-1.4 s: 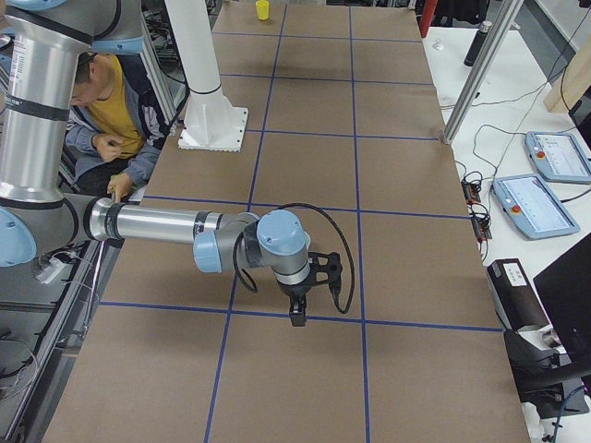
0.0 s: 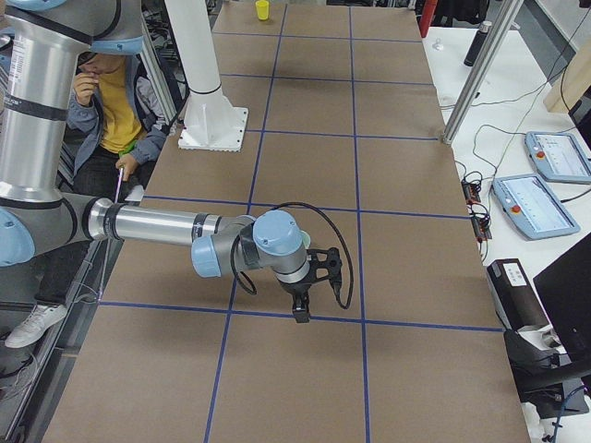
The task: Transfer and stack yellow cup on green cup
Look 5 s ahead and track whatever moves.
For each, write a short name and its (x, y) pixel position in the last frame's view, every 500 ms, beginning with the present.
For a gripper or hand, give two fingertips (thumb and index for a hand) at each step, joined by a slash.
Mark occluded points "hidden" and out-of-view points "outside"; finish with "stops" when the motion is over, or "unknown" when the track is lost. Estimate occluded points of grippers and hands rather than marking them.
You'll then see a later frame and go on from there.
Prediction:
hand on the left: (94, 76)/(98, 81) (92, 74)/(95, 76) (91, 72)/(91, 70) (89, 70)/(88, 65) (88, 77)/(83, 73) (86, 83)/(79, 81) (86, 85)/(76, 85) (86, 81)/(76, 82) (86, 76)/(80, 74) (87, 71)/(84, 66) (82, 88)/(75, 89)
robot's left gripper: outside outside outside outside outside outside outside outside (270, 7)/(280, 3) (268, 8)/(278, 4) (262, 7)/(272, 3)
robot's right gripper: (306, 282)/(307, 315) (300, 291)/(299, 324) (288, 296)/(285, 330) (284, 299)/(280, 332) stops

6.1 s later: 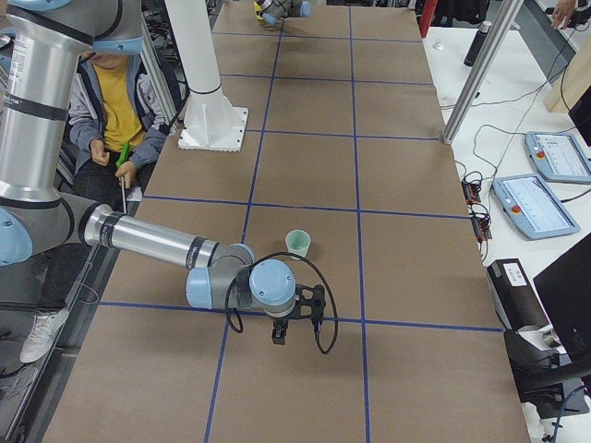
hand on the left: (106, 153)/(105, 162) (109, 174)/(104, 181) (110, 188)/(102, 194) stops
hand on the right: (117, 174)/(125, 186) (101, 115)/(99, 119) (90, 76)/(82, 75) (91, 73)/(82, 74) (92, 71)/(82, 73) (93, 71)/(81, 76) stops
robot's left gripper: (256, 12)/(264, 8) (255, 11)/(262, 7) (254, 10)/(260, 7) (249, 3)/(256, 1) outside outside outside outside outside outside outside
robot's right gripper: (286, 299)/(283, 332) (289, 298)/(286, 331) (290, 297)/(287, 330) (290, 297)/(287, 330) (294, 294)/(293, 327) (297, 293)/(295, 326) (299, 291)/(298, 324) (301, 291)/(299, 324) (302, 292)/(301, 325) (304, 296)/(304, 329) (314, 293)/(317, 326)

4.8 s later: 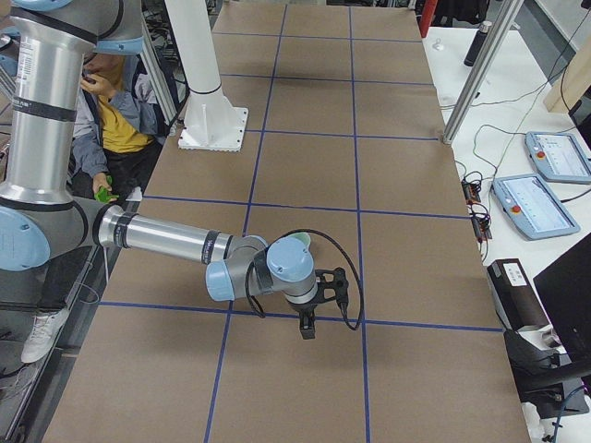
yellow cup: hidden (367, 1) (362, 14) (348, 36) (325, 59) (314, 76) (315, 78) (316, 81) (318, 83) stops
hand on the right: (92, 75)/(80, 81) (94, 74)/(85, 80) (95, 82)/(88, 90) outside outside outside (115, 172)/(115, 180) (115, 173)/(116, 181) stops
robot's left gripper: outside outside (370, 18)/(360, 20) (356, 39)/(344, 41) (330, 67)/(314, 67) (322, 79)/(305, 79) (324, 84)/(307, 85) (327, 86)/(310, 87) stops
robot's right gripper: (310, 296)/(312, 329) (327, 281)/(331, 314) (339, 261)/(343, 294) (351, 230)/(358, 261) (362, 186)/(378, 211) (350, 135)/(371, 154) (332, 95)/(346, 116) (328, 81)/(329, 104) (329, 76)/(326, 97) (323, 79)/(323, 99) (319, 83)/(320, 102)

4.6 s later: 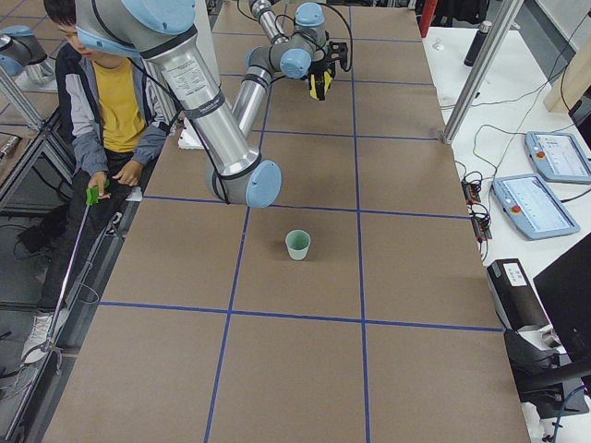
hand on the left: (102, 187)/(95, 194) (99, 185)/(91, 194) (95, 183)/(87, 194) (94, 183)/(84, 193) (93, 183)/(82, 192) (93, 183)/(82, 192) (93, 183)/(83, 193) (94, 183)/(85, 194) (95, 183)/(86, 194) (96, 183)/(89, 194) (98, 184)/(91, 194)
robot's right gripper: (322, 80)/(322, 99) (319, 83)/(319, 102) (315, 83)/(316, 101) (321, 79)/(322, 97) (325, 80)/(326, 98) (323, 83)/(324, 99) (321, 85)/(323, 101) (321, 90)/(322, 98) stops

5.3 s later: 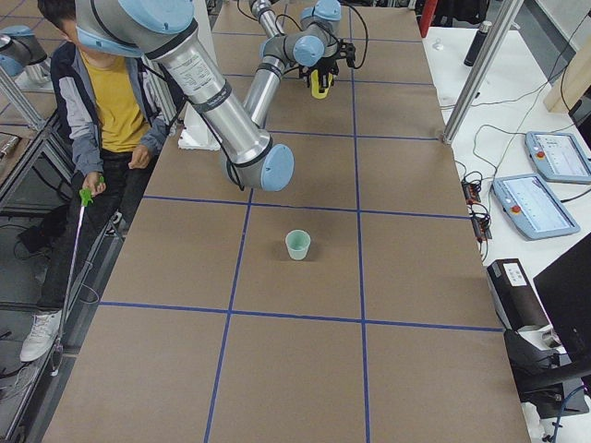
yellow cup: (320, 85) (333, 93) (345, 101) (353, 119) (356, 133) (350, 141) (340, 153) (320, 190) (309, 213) (307, 224) (305, 227)
hand on the right: (132, 161)/(130, 168) (124, 167)/(124, 175) (117, 174)/(117, 181) (117, 174)/(117, 181) (116, 173)/(117, 180) (115, 173)/(116, 179) (115, 173)/(117, 180) (117, 177)/(118, 184) (126, 176)/(127, 183) (140, 171)/(144, 178) outside
robot's left gripper: (331, 84)/(309, 86) (332, 84)/(310, 85) (339, 81)/(318, 84) (371, 70)/(354, 77) (384, 30)/(372, 37) outside/(370, 6) outside outside/(337, 3) stops
robot's right gripper: (321, 91)/(322, 92) (327, 94)/(327, 95) (345, 108)/(345, 109) (361, 126)/(361, 127) (356, 142)/(356, 143) (349, 152)/(349, 153) (337, 162)/(337, 163) (317, 195)/(318, 196) (311, 224)/(311, 225) (308, 231)/(308, 232) (304, 233)/(304, 234)

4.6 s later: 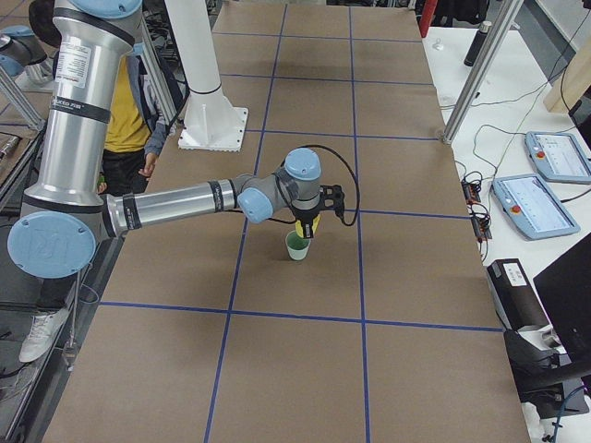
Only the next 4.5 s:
yellow cup: (307, 225) (305, 227) (303, 230) (301, 232) (300, 235) (299, 238) (298, 241) (297, 242) (297, 242) hidden
hand on the right: (141, 171)/(146, 177) outside outside outside outside outside outside outside outside (159, 146)/(159, 153)
robot's right gripper: (308, 232)/(308, 233) (304, 233)/(304, 234) (304, 236)/(304, 237) (303, 238)/(303, 239) (304, 239)/(304, 240) (303, 238)/(303, 240) (302, 236)/(303, 241) (304, 229)/(305, 244) (313, 236)/(315, 263) (312, 271)/(311, 303)

